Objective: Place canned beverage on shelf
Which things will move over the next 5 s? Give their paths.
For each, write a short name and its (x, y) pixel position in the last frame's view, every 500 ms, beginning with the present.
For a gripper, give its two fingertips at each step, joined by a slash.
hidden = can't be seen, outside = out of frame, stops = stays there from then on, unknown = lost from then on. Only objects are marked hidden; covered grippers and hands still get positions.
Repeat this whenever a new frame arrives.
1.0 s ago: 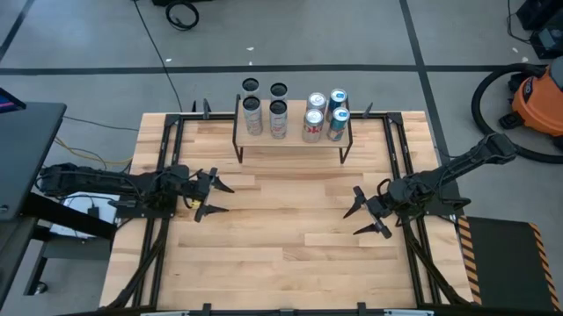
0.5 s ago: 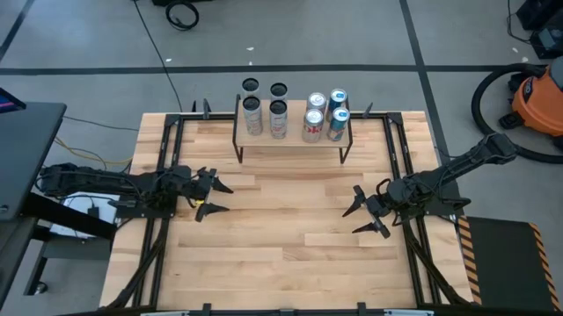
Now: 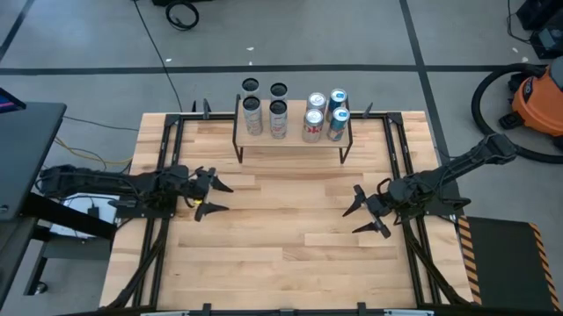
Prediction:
robot's left gripper: (233, 193)/(229, 209) (229, 185)/(223, 203) (222, 181)/(216, 200) (215, 178)/(209, 198) (213, 177)/(206, 197) (213, 177)/(206, 197) (213, 175)/(207, 195) stops
robot's right gripper: (352, 232)/(343, 217) (357, 228)/(347, 212) (357, 212)/(348, 195) (357, 203)/(350, 185) (363, 193)/(357, 175) (368, 189)/(362, 171) stops

